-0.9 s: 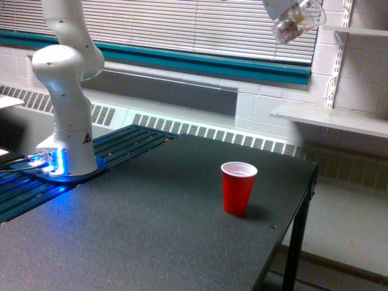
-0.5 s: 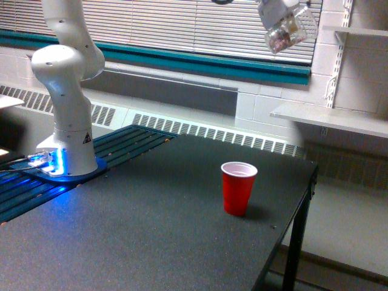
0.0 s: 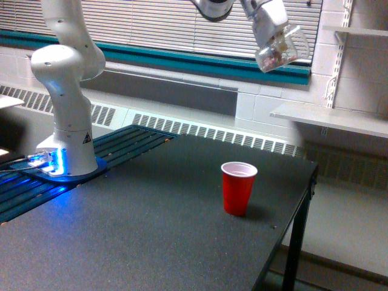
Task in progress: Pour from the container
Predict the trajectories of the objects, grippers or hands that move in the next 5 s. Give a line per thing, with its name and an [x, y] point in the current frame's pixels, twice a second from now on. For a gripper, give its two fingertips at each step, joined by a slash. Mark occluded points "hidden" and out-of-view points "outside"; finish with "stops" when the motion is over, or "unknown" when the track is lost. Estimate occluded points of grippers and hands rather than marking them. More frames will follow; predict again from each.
clear plastic container: [283, 49] [259, 72] [232, 89] [222, 99] [214, 118] [210, 131] [207, 136] [206, 139] [207, 141] stops
pink and white candies: [272, 60] [248, 82] [222, 98] [212, 109] [204, 126] [199, 138] [197, 141] [197, 144] [201, 147] [204, 149] [210, 150]
gripper: [281, 56]/[281, 57] [257, 79]/[256, 79] [230, 95]/[231, 95] [222, 105]/[223, 105] [213, 124]/[214, 123] [209, 136]/[210, 136] [205, 142]/[206, 142] [205, 142]/[206, 141] [206, 145]/[206, 145] [210, 147]/[210, 147] [208, 145]/[208, 144]

